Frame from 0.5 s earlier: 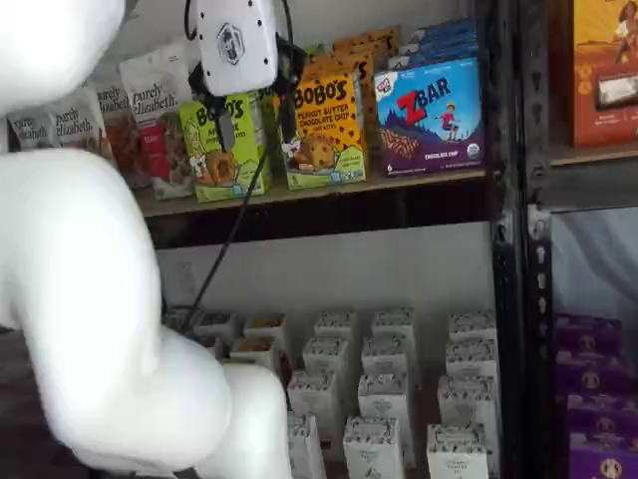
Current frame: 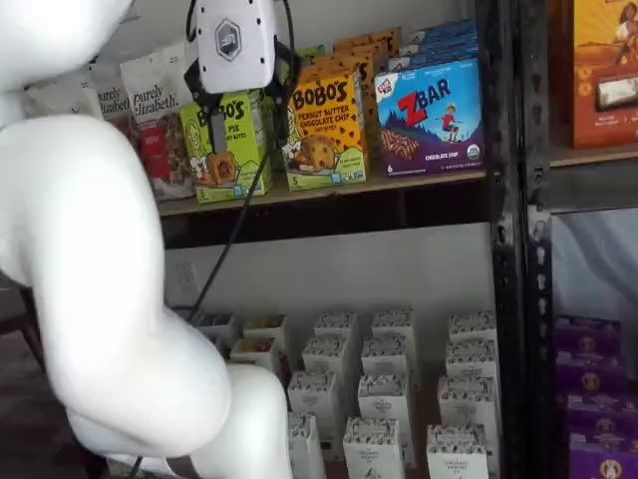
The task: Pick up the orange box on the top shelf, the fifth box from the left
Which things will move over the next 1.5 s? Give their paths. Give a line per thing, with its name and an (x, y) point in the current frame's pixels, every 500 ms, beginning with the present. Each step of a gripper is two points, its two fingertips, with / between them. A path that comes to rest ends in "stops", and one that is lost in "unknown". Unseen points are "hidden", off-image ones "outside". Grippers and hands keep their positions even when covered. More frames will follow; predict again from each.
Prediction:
gripper: (224, 147)/(281, 143) (243, 138)/(297, 130) (262, 128)/(312, 121) (271, 113)/(319, 106)

